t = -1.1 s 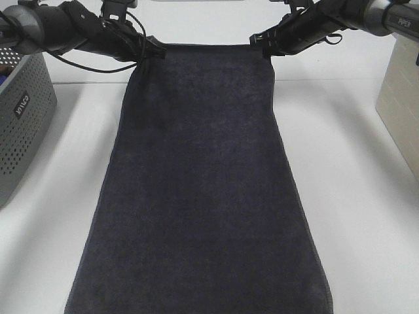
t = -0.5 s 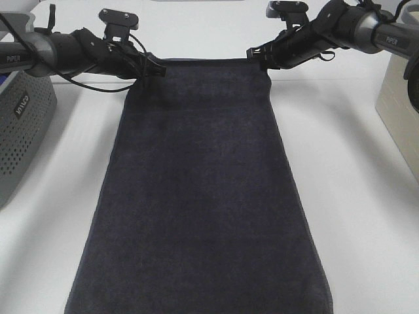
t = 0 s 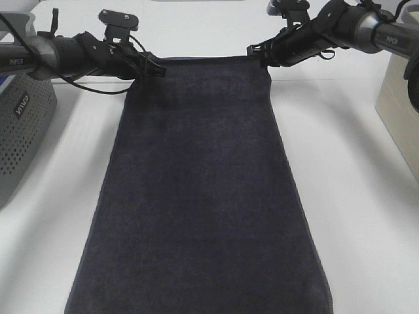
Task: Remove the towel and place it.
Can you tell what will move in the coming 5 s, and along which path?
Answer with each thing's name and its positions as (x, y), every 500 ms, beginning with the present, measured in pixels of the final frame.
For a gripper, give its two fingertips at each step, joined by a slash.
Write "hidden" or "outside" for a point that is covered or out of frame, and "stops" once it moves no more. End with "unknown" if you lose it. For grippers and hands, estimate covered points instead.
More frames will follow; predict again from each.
left gripper: (164, 68)/(162, 75) (160, 70)/(156, 77) (160, 70)/(156, 77) (161, 66)/(156, 73) (168, 47)/(156, 55) outside outside outside outside outside outside
right gripper: (251, 54)/(259, 62) (253, 56)/(259, 64) (252, 70)/(258, 77) (252, 77)/(265, 81) (259, 61)/(287, 60) outside outside outside outside outside outside

